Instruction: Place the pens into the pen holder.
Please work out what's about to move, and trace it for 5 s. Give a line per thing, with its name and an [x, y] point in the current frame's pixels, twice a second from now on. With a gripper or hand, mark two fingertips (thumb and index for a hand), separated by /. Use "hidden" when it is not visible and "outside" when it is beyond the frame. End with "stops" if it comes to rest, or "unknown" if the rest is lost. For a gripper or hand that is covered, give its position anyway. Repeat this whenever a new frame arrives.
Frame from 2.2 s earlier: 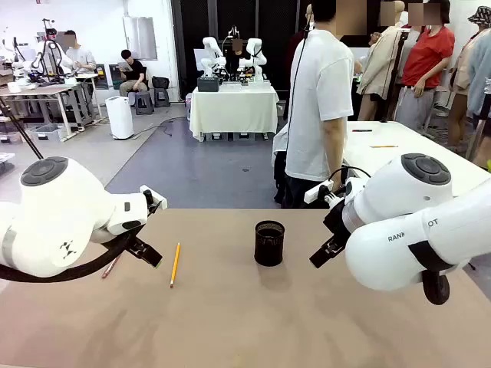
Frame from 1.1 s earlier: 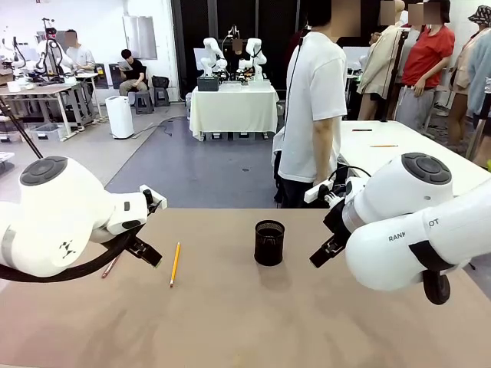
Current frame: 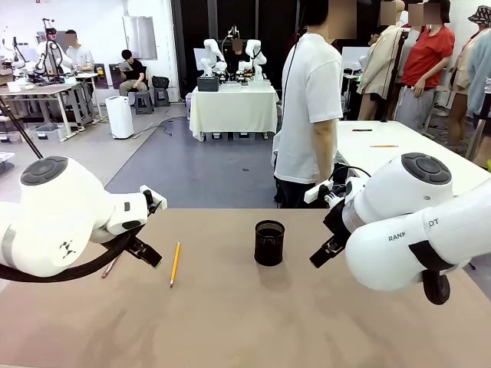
hand on the left: [329, 196]/[325, 201] [332, 197]/[327, 202] [333, 198]/[328, 202] [334, 198]/[328, 202] [334, 198]/[328, 202] [334, 197]/[328, 201] [336, 196]/[330, 200] [339, 193]/[333, 198] [341, 190]/[336, 194] [341, 190]/[335, 194] [335, 191]/[330, 194]
robot's left gripper: [156, 266]/[132, 250] [163, 274]/[140, 262] [158, 233]/[143, 224] [134, 204]/[123, 194] [115, 177]/[103, 165] [100, 150]/[87, 138] [90, 140]/[78, 129] [87, 139]/[75, 129] [87, 139]/[75, 129] [87, 139]/[75, 129] [92, 162]/[73, 154]
robot's right gripper: [339, 245]/[314, 263] [322, 255]/[300, 271] [337, 228]/[322, 240] [357, 189]/[349, 201] [369, 157]/[363, 171] [390, 136]/[385, 152] [422, 130]/[420, 144] [432, 131]/[431, 144] stops

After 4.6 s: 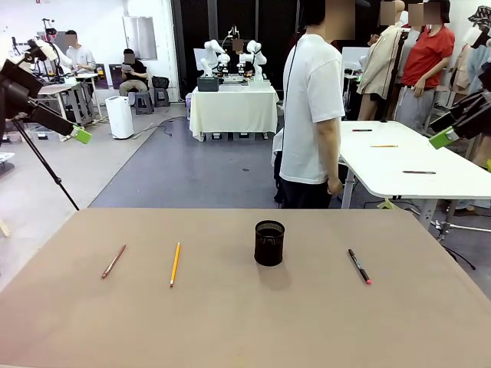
dark red pencil: [362, 130] [362, 130] [362, 130] [362, 128] [361, 125] [361, 122] [363, 125] [366, 130] [366, 127] hidden [354, 119]
yellow pencil: [384, 146] [384, 146] [384, 146] [384, 146] [384, 146] [384, 146] [384, 142] [385, 136] [373, 118] hidden [350, 121]
hand on the left: [341, 190]/[335, 194] [334, 191]/[328, 195] [327, 191]/[321, 195] [333, 177]/[329, 181] [348, 151]/[346, 156] [364, 126]/[364, 131] [368, 126]/[368, 130] [369, 131]/[369, 136] [370, 126]/[371, 131] [363, 119]/[366, 122] [372, 127]/[377, 132]
hand on the right: outside outside [355, 130]/[361, 130] [356, 127]/[361, 128] [358, 123]/[363, 125] [359, 118]/[364, 122] [367, 123]/[372, 126] [377, 130]/[382, 132] [370, 117]/[373, 120] [355, 120]/[359, 123] [350, 118]/[353, 122]
robot's left gripper: [87, 139]/[76, 129] [94, 172]/[72, 164] [103, 202]/[76, 194] [103, 201]/[77, 194] [112, 224]/[86, 218] [115, 241]/[90, 236] [125, 246]/[100, 242] [129, 247]/[102, 244] [131, 251]/[104, 248] [125, 254]/[108, 251] [119, 255]/[115, 255]

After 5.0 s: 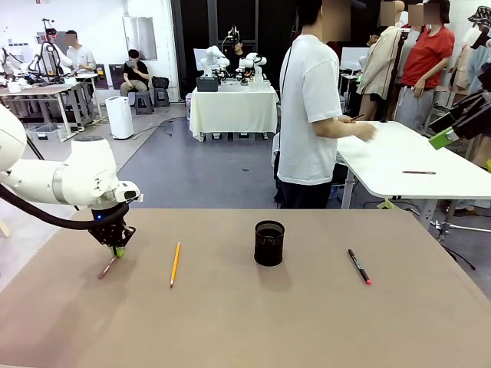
dark red pencil: [111, 262] [123, 249] [145, 209] [170, 172] [195, 174] [220, 177] [246, 186] [251, 189] [251, 189] [216, 180] [187, 171]
dark red pencil: [354, 119] hidden hidden hidden hidden hidden hidden hidden [325, 138] [323, 148] [313, 164]
yellow pencil: [350, 121] hidden hidden hidden hidden hidden hidden hidden [324, 138] [322, 148] [316, 161]
black marker with red end: [419, 173] [417, 171] [381, 143] [345, 115] [343, 116] [340, 118] [333, 124] [326, 131] [318, 138] [294, 149] [261, 188]
hand on the left: [372, 127]/[377, 132] [400, 164]/[407, 165] [376, 144]/[380, 147] [345, 117]/[347, 123] [345, 118]/[347, 123] [345, 119]/[347, 124] [338, 124]/[341, 129] [331, 129]/[334, 135] [323, 135]/[328, 140] [295, 144]/[298, 149] [257, 177]/[259, 183]
hand on the right: [350, 118]/[353, 122] [343, 122]/[345, 126] [343, 118]/[346, 121] [344, 113]/[348, 116] [341, 115]/[345, 118] [337, 117]/[342, 121] [328, 121]/[333, 125] [327, 128]/[329, 134] [328, 136]/[325, 143] [325, 144]/[319, 153] [313, 156]/[309, 166]
robot's left gripper: [119, 255]/[115, 255] [129, 249]/[126, 249] [153, 198]/[152, 199] [178, 155]/[178, 155] [188, 162]/[188, 162] [215, 164]/[215, 163] [251, 179]/[251, 177] [262, 185]/[262, 183] [252, 180]/[252, 178] [220, 173]/[221, 172] [186, 158]/[186, 157]

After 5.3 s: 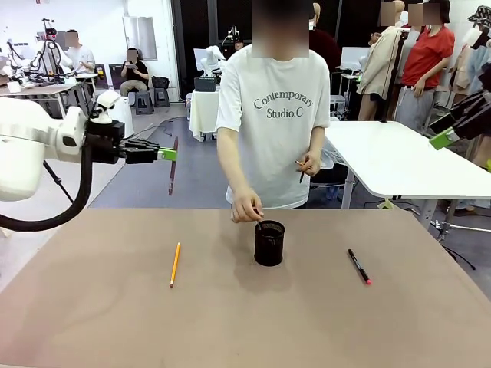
dark red pencil: [173, 166] [171, 166] [170, 164] [162, 158] stops
dark red pencil: [305, 169] [299, 166] [292, 163] [307, 169] [306, 173] [301, 169] [280, 166] [259, 198] [262, 222] [268, 238] [268, 238]
yellow pencil: [306, 166] [302, 161] [280, 155] [264, 168] [265, 221] [265, 236] stops
black marker with red end: [259, 224] [266, 235] stops
hand on the left: [257, 213]/[262, 219] [253, 186]/[262, 192] [273, 145]/[276, 154] [255, 157]/[256, 163] [255, 208]/[260, 212] [256, 189]/[264, 195] [278, 156]/[283, 164] [254, 187]/[257, 194] [256, 212]/[262, 216] [260, 173]/[268, 177] [251, 166]/[254, 169]
hand on the right: [304, 159]/[298, 169] [299, 156]/[293, 166] [292, 152]/[283, 161] [308, 157]/[302, 168] [307, 162]/[302, 170] [302, 158]/[299, 166] [290, 149]/[291, 156] [301, 162]/[306, 170] [309, 181]/[314, 188] [317, 186]/[322, 194] [318, 194]/[323, 201]
robot's left gripper: [176, 156]/[177, 155] [175, 156]/[175, 155] [174, 156]/[175, 154] [163, 145]/[163, 144] stops

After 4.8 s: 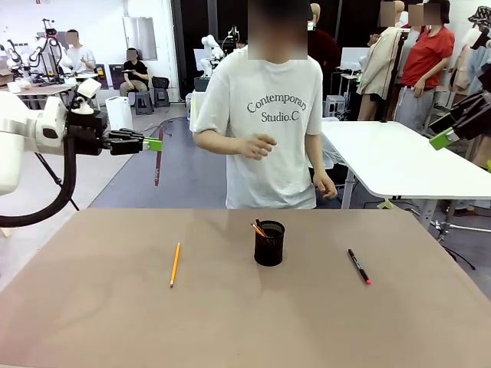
dark red pencil: [159, 156] [166, 160] [205, 171] [244, 183] [270, 196] [271, 199] [272, 205] [272, 211] [275, 214] [274, 234] [272, 240]
hand on the left: [269, 140]/[276, 143] [225, 204]/[220, 208] outside outside outside outside outside outside outside outside outside
hand on the right: [321, 189]/[326, 196] [315, 203]/[318, 207] outside outside outside outside outside outside outside outside outside
robot's left gripper: [162, 146]/[162, 145] [172, 150]/[172, 149] [220, 163]/[220, 161] [250, 172]/[250, 170] [272, 189]/[272, 187] [272, 189]/[273, 187] [274, 197]/[275, 195] [273, 203]/[273, 201] [277, 207]/[277, 205] [278, 209]/[279, 204] [273, 213]/[279, 199]

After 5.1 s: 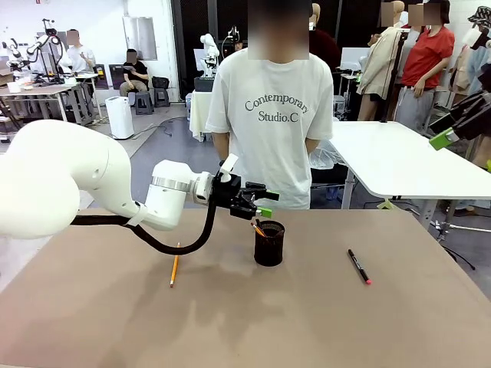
robot's left gripper: [272, 213]/[278, 198] [271, 213]/[278, 195] [271, 214]/[278, 196] [264, 202]/[271, 185] [232, 179]/[241, 162] [197, 174]/[203, 154] [194, 183]/[196, 166] [192, 184]/[194, 167] [184, 218]/[173, 199] [186, 234]/[163, 222] [187, 236]/[164, 223]

